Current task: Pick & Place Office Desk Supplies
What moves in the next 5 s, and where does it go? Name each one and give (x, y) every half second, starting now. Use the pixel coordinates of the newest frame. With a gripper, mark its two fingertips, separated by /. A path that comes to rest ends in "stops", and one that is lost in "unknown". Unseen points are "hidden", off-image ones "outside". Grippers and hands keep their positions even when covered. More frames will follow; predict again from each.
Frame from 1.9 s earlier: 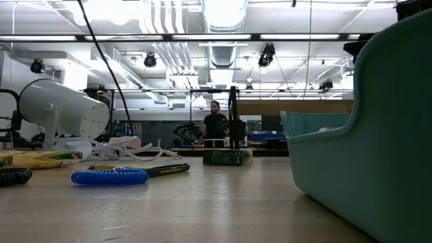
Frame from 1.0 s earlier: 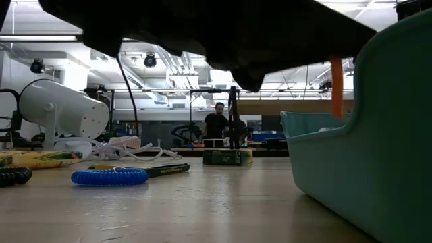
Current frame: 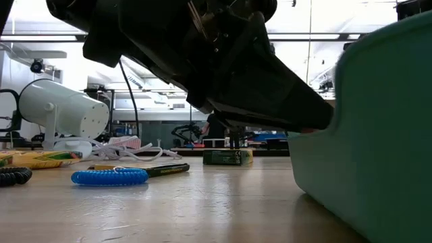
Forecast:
mint green plastic bin: (373, 138) (367, 132) stops
robot's left gripper: (330, 128)/(336, 123) (333, 114)/(349, 97) (323, 75)/(338, 44) (237, 99)/(250, 73) (107, 133)/(120, 115) outside outside outside outside outside outside

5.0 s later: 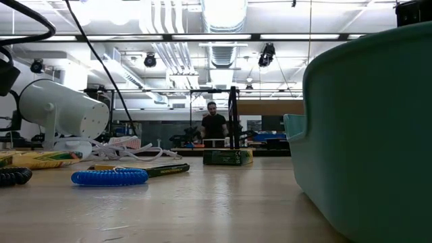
red cord: hidden hidden (80, 113) (134, 90) (188, 67) (244, 44) (322, 33) (370, 29) hidden hidden hidden
robot's left gripper: outside outside (88, 55)/(88, 55) outside outside outside outside outside (359, 13)/(359, 13) (316, 99)/(316, 99) (315, 103)/(316, 95)

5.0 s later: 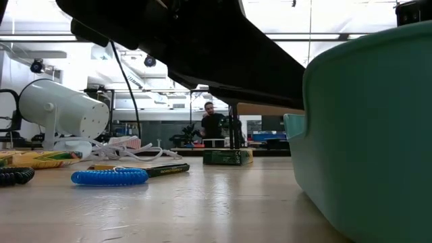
robot's left gripper: (315, 103)/(316, 95) (316, 86)/(321, 62) (250, 62)/(257, 34) (151, 90)/(163, 76) (20, 85)/(30, 83) outside outside outside outside outside outside

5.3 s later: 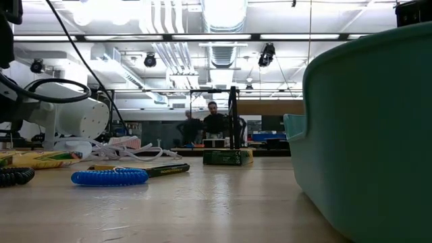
red cord: hidden hidden hidden (7, 82) (20, 44) hidden hidden (316, 28) (347, 28) hidden hidden
robot's left gripper: outside outside outside outside (69, 19)/(69, 19) outside outside outside outside (341, 111)/(342, 111) (332, 126)/(354, 121)

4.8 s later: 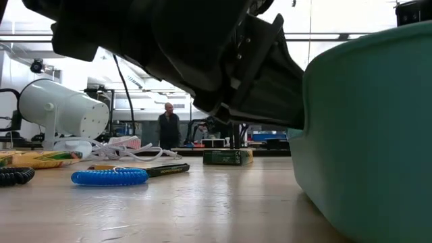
mint green plastic bin: (366, 132) (365, 135) (365, 136) (365, 136) (362, 139) stops
robot's left gripper: (336, 125)/(346, 123) (332, 121)/(367, 111) (334, 107)/(375, 86) (328, 93)/(361, 76) (289, 126)/(305, 129) (295, 49)/(313, 18) (188, 53)/(198, 12) outside outside outside outside

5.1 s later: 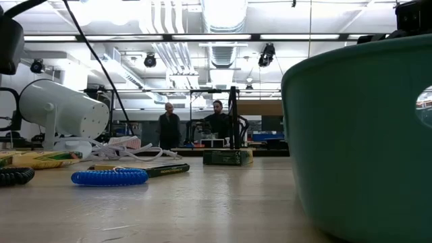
blue cord: hidden hidden hidden hidden hidden hidden (223, 15) (281, 28) (354, 41) hidden hidden
robot's left gripper: outside outside outside outside (68, 48)/(68, 48) outside outside outside (356, 38)/(357, 37) (379, 95)/(390, 88) (366, 107)/(406, 85)

